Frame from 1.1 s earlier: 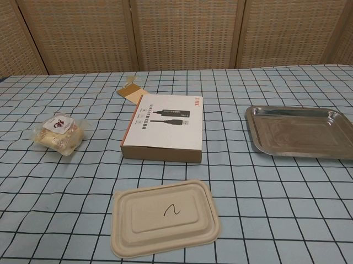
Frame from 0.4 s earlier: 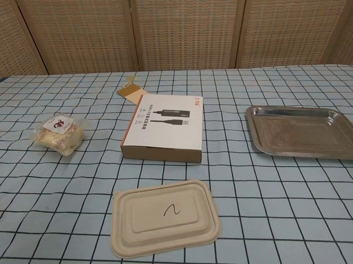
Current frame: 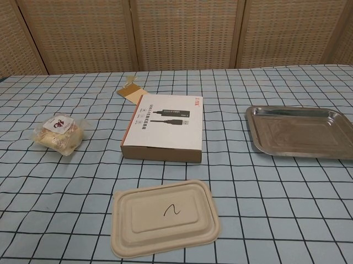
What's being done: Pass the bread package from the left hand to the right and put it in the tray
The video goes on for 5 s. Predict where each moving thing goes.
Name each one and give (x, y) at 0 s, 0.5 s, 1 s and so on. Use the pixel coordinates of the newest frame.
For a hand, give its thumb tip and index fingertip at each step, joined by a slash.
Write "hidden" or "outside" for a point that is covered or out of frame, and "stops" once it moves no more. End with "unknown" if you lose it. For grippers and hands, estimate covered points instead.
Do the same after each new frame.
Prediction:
bread in clear plastic package: (60, 135) (60, 135) (60, 135) (60, 135) (69, 129) (110, 97) (162, 105) (178, 122) (176, 126) stops
left robot hand: outside outside (18, 147)/(51, 101) (41, 151)/(67, 111) (52, 136)/(68, 109) (90, 105)/(106, 74) (145, 112)/(159, 83) (149, 115)/(168, 74) (136, 107)/(159, 52) outside outside

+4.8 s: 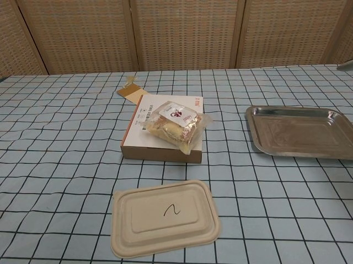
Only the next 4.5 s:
bread in clear plastic package: (176, 126) (176, 126) (176, 126) (170, 127) (168, 125) (238, 80) (302, 104) (308, 118) (312, 126) (312, 126)
right robot hand: (352, 129)/(338, 68) (243, 157)/(210, 92) (209, 155)/(185, 99) (191, 148)/(174, 106) (186, 141)/(175, 107) (253, 94)/(240, 61) (319, 118)/(308, 87) (332, 114)/(319, 66) (339, 111)/(327, 54) outside

